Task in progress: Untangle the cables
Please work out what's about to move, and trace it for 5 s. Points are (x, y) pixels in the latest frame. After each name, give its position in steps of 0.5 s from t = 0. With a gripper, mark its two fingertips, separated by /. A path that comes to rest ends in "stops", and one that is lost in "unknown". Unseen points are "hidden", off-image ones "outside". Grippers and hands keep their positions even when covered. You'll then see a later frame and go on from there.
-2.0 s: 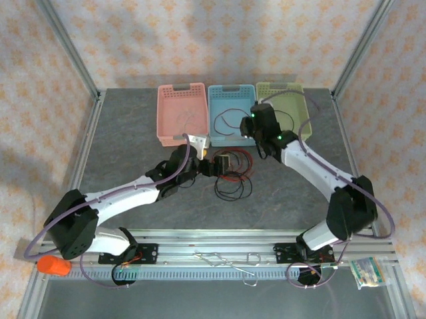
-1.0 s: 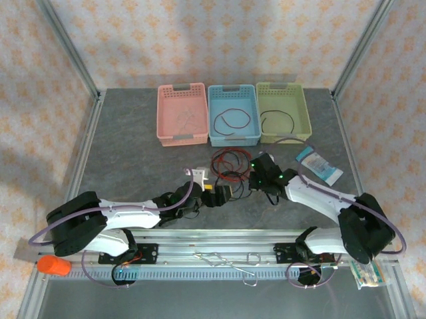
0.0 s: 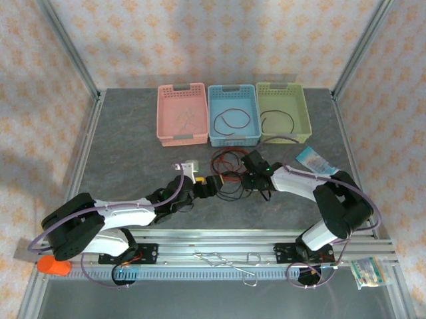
black cable: (233, 180) (233, 179) (235, 173) (240, 164) (247, 152) (253, 145) (270, 136) (294, 125) (286, 118) (283, 109) (284, 94)
robot's left gripper: (204, 178)/(221, 177) (203, 180)/(220, 178) (199, 177)/(218, 177) (212, 166)/(232, 168) (221, 170)/(241, 173) (223, 174)/(243, 178) (222, 177)/(242, 180) (218, 168)/(239, 172) (204, 149)/(225, 151) (209, 133)/(229, 133) (230, 117)/(250, 117)
robot's right gripper: (248, 184)/(254, 183) (251, 183)/(251, 183) (255, 169)/(255, 169) (259, 159)/(259, 159) (266, 139)/(266, 139) (275, 130)/(275, 130) (297, 124)/(297, 124) (311, 123)/(311, 123) (300, 114)/(300, 114) (297, 101)/(297, 101) (302, 87)/(302, 87)

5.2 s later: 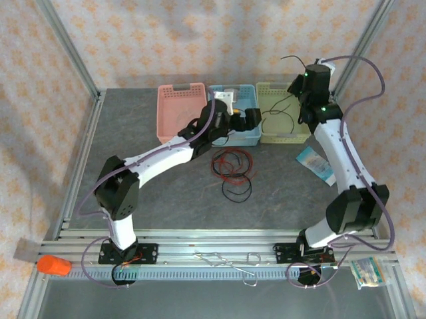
black cable: (285, 88) (281, 84) (278, 98) (276, 114) stops
robot's left gripper: (238, 111)/(258, 111) (249, 108)/(269, 108) (242, 126)/(262, 127) (247, 132)/(268, 135) (238, 128)/(260, 132) (217, 155)/(238, 160) (207, 170)/(228, 173) (203, 183)/(224, 186) (204, 185)/(224, 187) stops
robot's right gripper: (305, 80)/(305, 80) (299, 65)/(299, 65) (293, 97)/(293, 97) (295, 109)/(298, 111) (298, 110)/(303, 113) (279, 132)/(285, 135) (258, 164)/(265, 166) (251, 179)/(257, 181) (250, 185)/(255, 186) (250, 187)/(254, 188) (250, 188)/(253, 189)

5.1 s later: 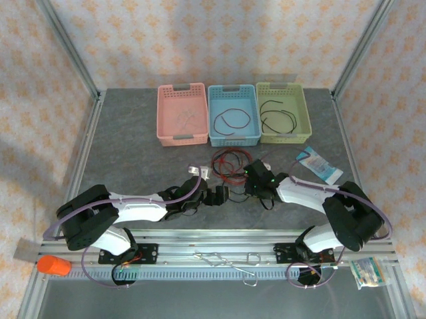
black cable: (236, 187) (240, 183) (243, 178) (247, 173) (254, 150) (266, 135) (273, 133) (274, 128) (279, 110) stops
robot's left gripper: (206, 187)/(226, 189) (207, 186)/(227, 189) (209, 180)/(230, 183) (210, 173)/(231, 177) (209, 173)/(230, 177) (210, 175)/(232, 180) (214, 166)/(236, 171) (218, 137)/(241, 141) (227, 111)/(250, 114) (245, 101)/(267, 105) (248, 106)/(269, 110)
robot's right gripper: (250, 188)/(253, 189) (252, 187)/(252, 187) (256, 179)/(256, 179) (260, 163)/(260, 163) (272, 142)/(272, 142) (281, 129)/(281, 129) (286, 126)/(286, 126) (284, 119)/(284, 119) (293, 96)/(293, 96) (302, 78)/(302, 78) (295, 87)/(295, 87)

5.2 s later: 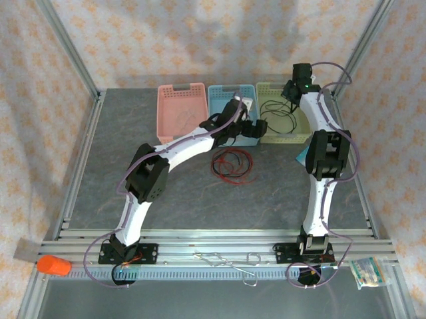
black cable: (232, 164) (232, 164) (232, 164) (232, 164) (232, 164) (232, 165) (236, 178) (237, 187) (236, 186) (232, 181) (230, 177)
red cable: (232, 163) (232, 163) (232, 163) (232, 163) (232, 163) (232, 164) (236, 178) (239, 186) (239, 184) (236, 174) (236, 164)
red cable: (234, 166) (234, 166) (234, 166) (234, 166) (234, 166) (234, 166) (238, 180) (240, 189) (239, 188) (235, 182) (232, 178)
robot's left gripper: (242, 119)/(263, 124) (230, 129)/(251, 135) (209, 165)/(230, 169) (191, 178)/(208, 175) (180, 174)/(195, 168) (181, 175)/(195, 170) (182, 176)/(196, 172) (197, 194)/(210, 193) (208, 186)/(218, 185) (212, 174)/(220, 176) (220, 153)/(230, 159)
robot's right gripper: (290, 93)/(293, 95) (289, 101)/(296, 104) (263, 149)/(269, 151) (231, 169)/(237, 169) (220, 167)/(226, 167) (220, 167)/(224, 167) (229, 185)/(229, 185) (236, 190)/(236, 190) (237, 182)/(237, 182) (237, 165)/(237, 165) (238, 150)/(238, 150)

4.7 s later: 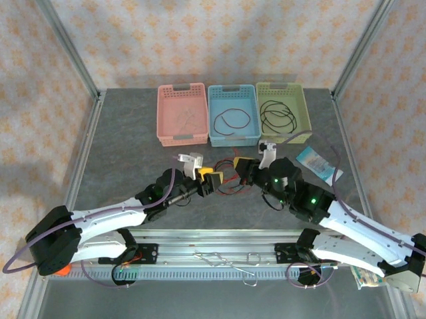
red cable: (234, 169) (236, 161) (241, 149) (246, 137) (251, 127) (253, 116) (244, 104) (237, 111) (232, 118) stops
robot's left gripper: (213, 170)/(222, 173) (224, 149)/(236, 156) (228, 158)/(240, 164) (224, 166)/(235, 171) (212, 163)/(224, 167) (194, 145)/(207, 146) (196, 127)/(209, 127) (192, 120)/(205, 120) (197, 128)/(209, 127) (198, 132)/(211, 132) (207, 144)/(219, 146)
robot's right gripper: (237, 159)/(237, 159) (239, 144)/(239, 144) (241, 132)/(241, 132) (253, 117)/(253, 117) (251, 111)/(251, 111) (255, 94)/(255, 94) (245, 80)/(245, 80) (234, 84)/(234, 84) (222, 88)/(222, 88) (223, 96)/(227, 97) (230, 98)/(236, 99)

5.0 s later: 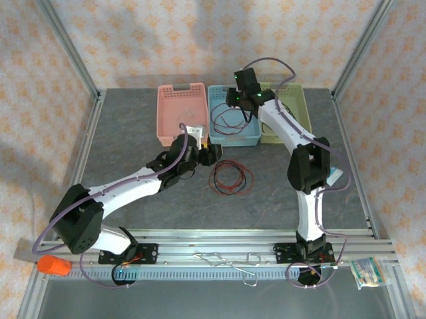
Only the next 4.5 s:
black cable: (230, 177) (230, 177) (230, 177) (230, 177) (230, 177) (230, 177) (231, 177) (237, 174) (244, 170) (242, 173)
red cable: (232, 177) (232, 177) (232, 177) (232, 177) (232, 177) (232, 177) (232, 177) (236, 174) stops
robot's left gripper: (207, 145)/(220, 146) (206, 166)/(219, 168) (211, 176)/(223, 178) (220, 187)/(232, 189) (221, 184)/(233, 185) (221, 183)/(233, 184) (219, 180)/(231, 181) (205, 161)/(220, 162) (212, 147)/(228, 151) (214, 143)/(234, 151)
robot's right gripper: (230, 98)/(236, 99) (252, 125)/(260, 128) (262, 159)/(270, 162) (257, 177)/(263, 179) (252, 175)/(257, 177) (251, 177)/(255, 178) (254, 177)/(254, 178) (260, 164)/(260, 164) (264, 148)/(264, 148) (260, 148)/(260, 148)

